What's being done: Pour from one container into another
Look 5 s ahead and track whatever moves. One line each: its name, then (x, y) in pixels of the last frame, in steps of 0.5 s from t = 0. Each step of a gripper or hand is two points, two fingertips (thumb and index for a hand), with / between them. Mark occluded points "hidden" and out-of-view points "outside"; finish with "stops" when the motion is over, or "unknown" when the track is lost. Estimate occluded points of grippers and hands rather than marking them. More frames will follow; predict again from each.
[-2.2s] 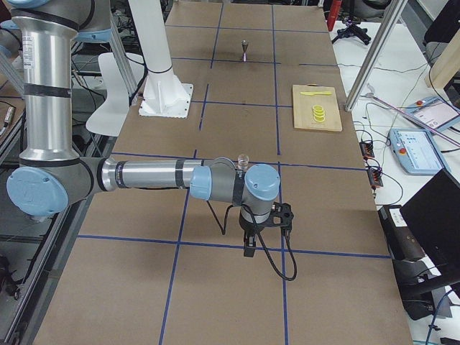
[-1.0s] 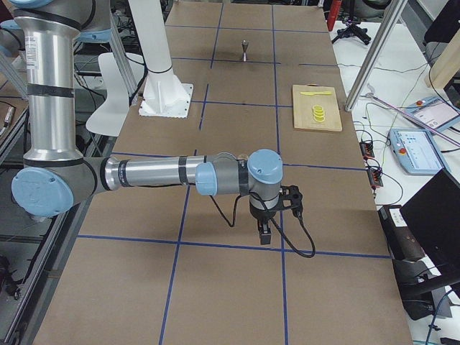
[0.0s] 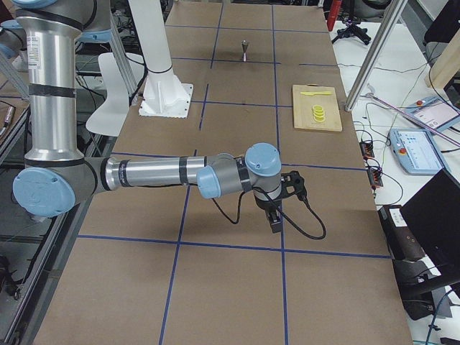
robot's left gripper: outside outside/(270, 2) (270, 8)/(265, 12) (260, 25)/(259, 29) (256, 26)/(257, 31) (253, 31)/(253, 38) (249, 39)/(249, 46) (248, 42)/(248, 50) (248, 46)/(247, 54) (247, 49)/(247, 56) (246, 51)/(246, 58)

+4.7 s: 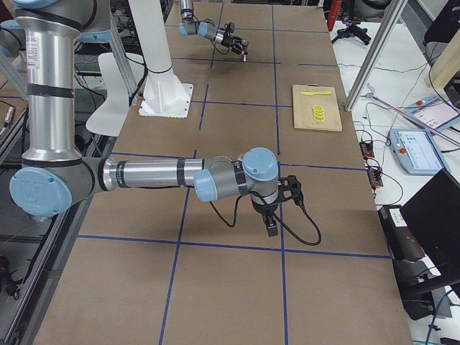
steel jigger: (244, 51) (244, 50) (244, 49) (245, 48) (245, 47) (246, 53) (252, 56) (257, 59) (258, 62) stops
robot's left gripper: (247, 50)/(246, 57) (246, 52)/(246, 58) (247, 54)/(247, 57) (248, 53)/(248, 55) (248, 51)/(247, 53) (247, 59)/(245, 60) (255, 63)/(252, 64) (266, 69)/(262, 71) (262, 75)/(258, 76) stops
robot's right gripper: (264, 208)/(271, 232) (264, 208)/(271, 231) (265, 207)/(272, 231) (265, 207)/(272, 231) (265, 206)/(272, 230) (264, 206)/(271, 230) (264, 206)/(271, 230) (265, 205)/(272, 229) (266, 204)/(272, 228) (264, 186)/(266, 211) (259, 150)/(257, 172)

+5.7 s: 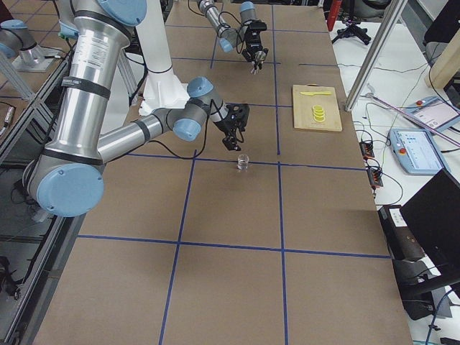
hand on the right: outside outside outside outside outside outside outside outside outside (32, 257)/(36, 264) (57, 197)/(62, 202)
robot's right gripper: (244, 133)/(240, 151) (241, 135)/(238, 151) (240, 147)/(238, 163) (240, 152)/(239, 167) (240, 154)/(239, 169) (241, 156)/(240, 170) (243, 157)/(242, 171) (245, 157)/(243, 171) (246, 156)/(245, 170) (248, 160)/(247, 168) (249, 159)/(248, 167)

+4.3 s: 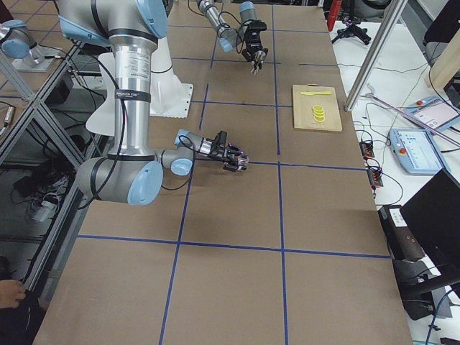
small clear glass cup: (243, 162) (245, 159) (246, 155) (248, 149) (250, 138) (252, 128) (255, 117) (258, 105) (261, 93) (262, 83) (262, 74)
hand on the left: outside outside (72, 179)/(73, 185) (77, 173)/(78, 179) (88, 162)/(88, 168) (98, 152)/(97, 157) (101, 141)/(100, 147) (101, 131)/(101, 138) (102, 122)/(101, 128) stops
hand on the right: (22, 283)/(25, 290) (46, 223)/(51, 229) (71, 162)/(76, 167) (86, 135)/(91, 140) (92, 140)/(96, 146) (98, 144)/(101, 152) (100, 139)/(102, 147) (101, 130)/(102, 138) (102, 121)/(101, 128) stops
robot's right gripper: (247, 157)/(246, 170) (248, 160)/(247, 168) (251, 156)/(250, 164) (254, 148)/(253, 156) (254, 138)/(255, 147) (255, 127)/(257, 133) (265, 111)/(268, 117) (267, 98)/(270, 102) (263, 93)/(267, 96) (265, 79)/(269, 82) (265, 73)/(269, 76)

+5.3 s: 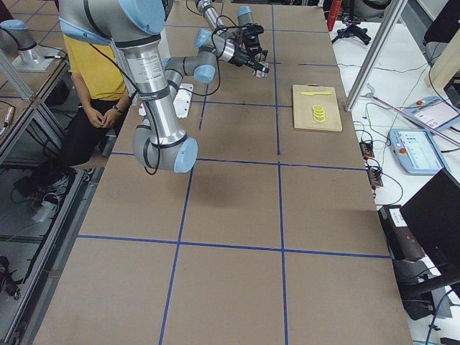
small clear glass cup: (262, 70) (263, 68) (264, 66) (265, 64) (265, 63) (265, 62) (264, 61) (263, 60) (263, 59) stops
robot's right gripper: (264, 71)/(268, 73) (263, 69)/(268, 70) (264, 67)/(269, 67) (266, 66)/(270, 66) (267, 65)/(271, 64) (267, 64)/(272, 63) (266, 64)/(271, 62) (266, 63)/(270, 60) (265, 63)/(269, 60) (264, 62)/(268, 58) (264, 59)/(268, 54)

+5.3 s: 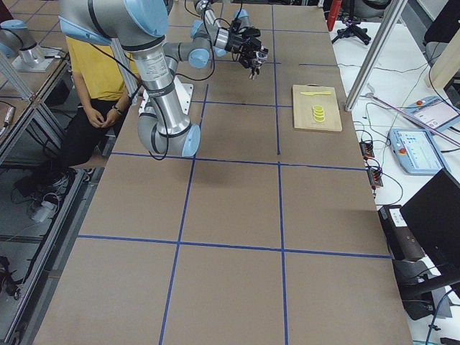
small clear glass cup: (262, 56) (262, 56) (262, 56) (262, 56) (262, 56) (261, 55) (261, 53) (259, 50) (258, 47) (259, 53) (260, 60)
robot's right gripper: (264, 59)/(268, 53) (264, 60)/(268, 54) (263, 60)/(267, 54) (264, 60)/(268, 54) (264, 60)/(268, 54) (264, 60)/(268, 54) (263, 56)/(267, 51) (261, 52)/(264, 50) (259, 47)/(263, 47) (261, 52)/(264, 55) (264, 66)/(266, 71)

